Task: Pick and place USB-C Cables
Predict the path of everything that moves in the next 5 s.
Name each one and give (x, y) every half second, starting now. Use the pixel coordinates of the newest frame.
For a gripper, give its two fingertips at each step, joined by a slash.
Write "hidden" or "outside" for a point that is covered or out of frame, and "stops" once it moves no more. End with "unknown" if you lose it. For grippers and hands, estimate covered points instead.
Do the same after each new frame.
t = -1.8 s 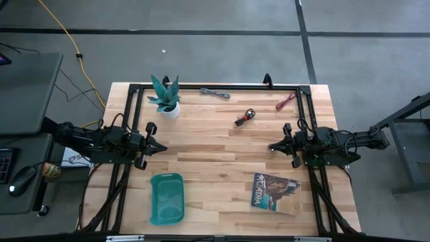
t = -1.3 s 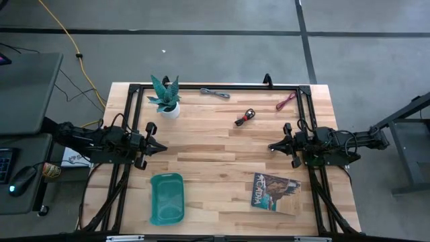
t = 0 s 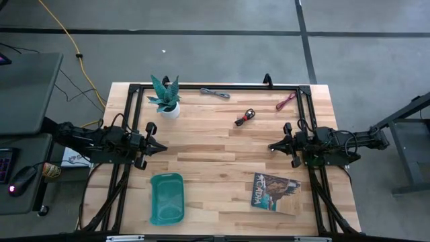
robot's right gripper: (270, 147)/(270, 147) (270, 146)/(270, 145) (271, 148)/(269, 140) (271, 148)/(269, 139) (289, 114)/(290, 106) (284, 99)/(288, 91) (288, 83)/(298, 81) (292, 86)/(302, 87) (286, 95)/(294, 95) (285, 98)/(293, 101) (286, 100)/(293, 104)

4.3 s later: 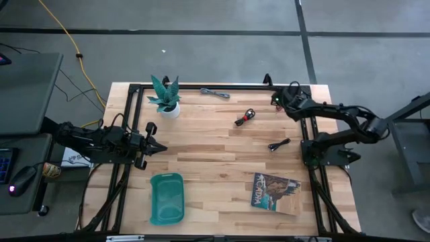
pink bundled USB cable: (286, 101) (286, 101) (286, 101) (286, 101) (286, 101) (286, 101) (286, 101) (286, 101) (286, 101) (286, 97) (285, 89)
robot's right gripper: (286, 98)/(294, 100) (286, 98)/(294, 101) (283, 101)/(289, 106) (281, 101)/(287, 106) (280, 104)/(287, 108) (281, 106)/(288, 109) (281, 106)/(288, 109) (283, 107)/(288, 109) (287, 108)/(287, 108) (287, 107)/(287, 107) (287, 93)/(287, 93)

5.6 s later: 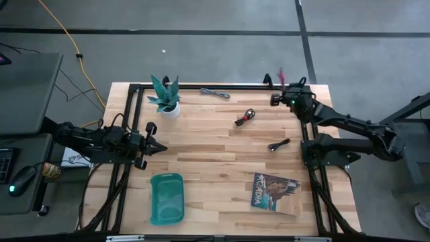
pink bundled USB cable: (282, 79) (252, 108) (243, 138) stops
robot's right gripper: (282, 90)/(282, 90) (255, 118)/(255, 118) (252, 142)/(252, 142) stops

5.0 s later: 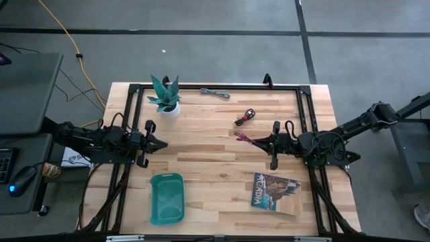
pink bundled USB cable: (245, 138) (245, 138) (245, 138) (245, 138) (245, 138) (239, 134) (219, 131) (215, 134) stops
robot's left gripper: (168, 145)/(168, 145) (169, 136)/(168, 143) (169, 134)/(168, 144) (163, 122)/(163, 132) (176, 118)/(177, 129) (184, 122)/(185, 134) (204, 128)/(204, 139) (217, 133)/(217, 144) (218, 130)/(218, 142) (218, 134)/(218, 135) (218, 134)/(218, 134)
robot's right gripper: (252, 143)/(252, 142) (252, 143)/(252, 142) (252, 143)/(252, 142) (252, 142)/(252, 142) (252, 143)/(252, 142) (246, 138)/(246, 138) (225, 135)/(225, 135) (221, 138)/(221, 138) stops

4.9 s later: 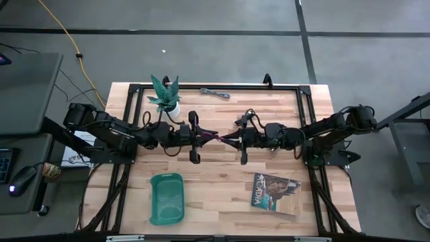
pink bundled USB cable: (212, 136) (213, 136) (212, 135) (206, 135) (196, 135) (186, 135) (184, 145) (176, 170) (170, 188) hidden hidden
robot's left gripper: (218, 134)/(218, 134) (219, 135)/(219, 135) (218, 135)/(218, 135) (204, 131)/(204, 131) (184, 126)/(184, 126) (183, 129)/(183, 129) (181, 139)/(181, 139) (181, 175)/(181, 175) (176, 190)/(176, 190) (172, 191)/(172, 191) (172, 199)/(172, 199)
robot's right gripper: (221, 140)/(221, 138) (222, 142)/(222, 135) (234, 143)/(235, 131) (258, 137)/(260, 125) (265, 133)/(267, 122) (265, 133)/(267, 121) (265, 133)/(267, 121) (265, 133)/(267, 121) (266, 133)/(267, 121) stops

